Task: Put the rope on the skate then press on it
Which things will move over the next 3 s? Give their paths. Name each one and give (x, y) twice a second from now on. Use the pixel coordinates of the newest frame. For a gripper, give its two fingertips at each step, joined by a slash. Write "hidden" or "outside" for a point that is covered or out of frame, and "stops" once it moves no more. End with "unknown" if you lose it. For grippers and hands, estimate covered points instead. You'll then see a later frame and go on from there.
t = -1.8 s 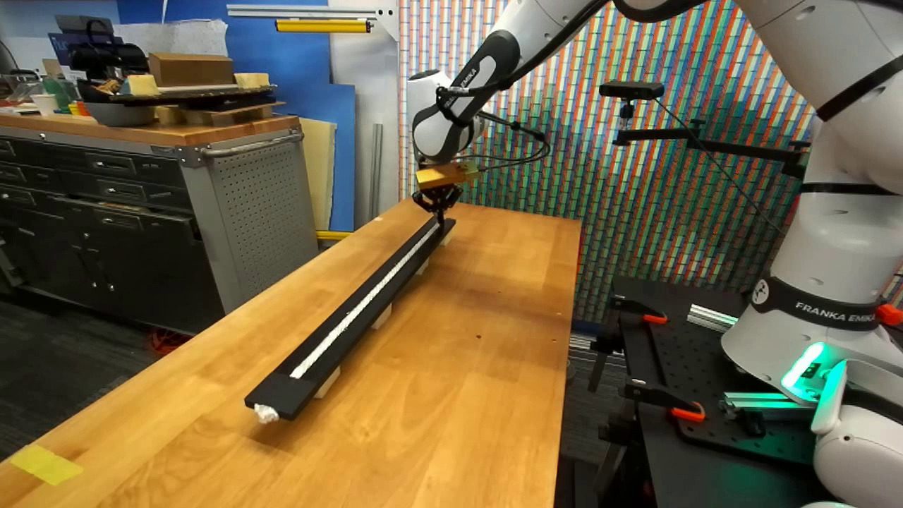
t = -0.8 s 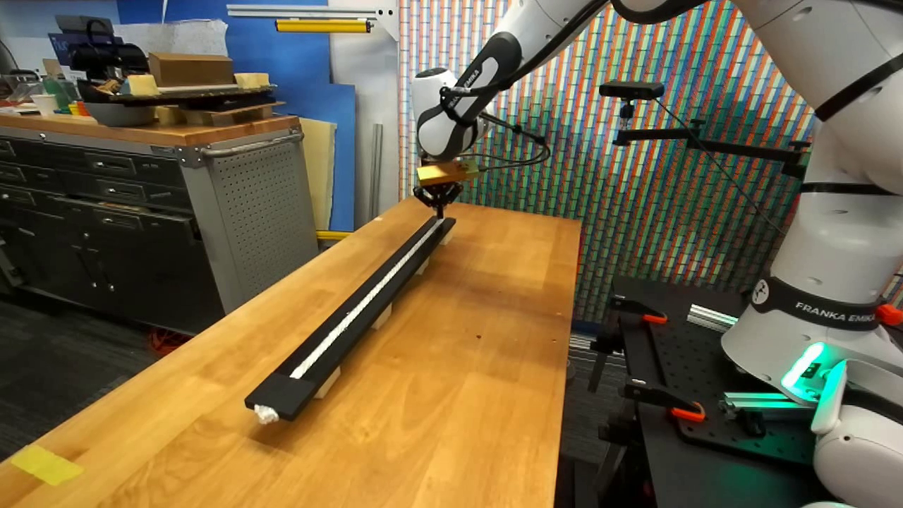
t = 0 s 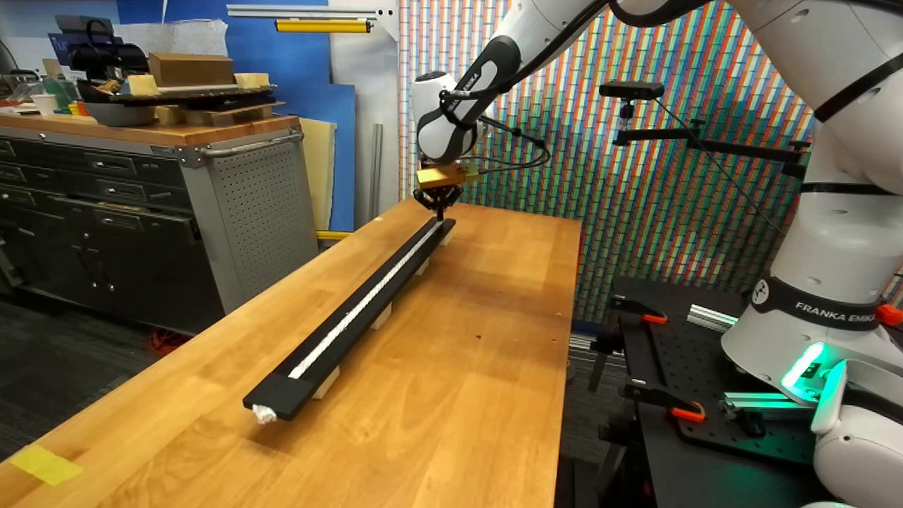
gripper: (441, 219)/(440, 220) (440, 219)/(440, 219) (431, 221)/(430, 221) (420, 223)/(420, 223) (418, 223)/(418, 223) (432, 224)/(427, 231) (439, 224)/(429, 236)

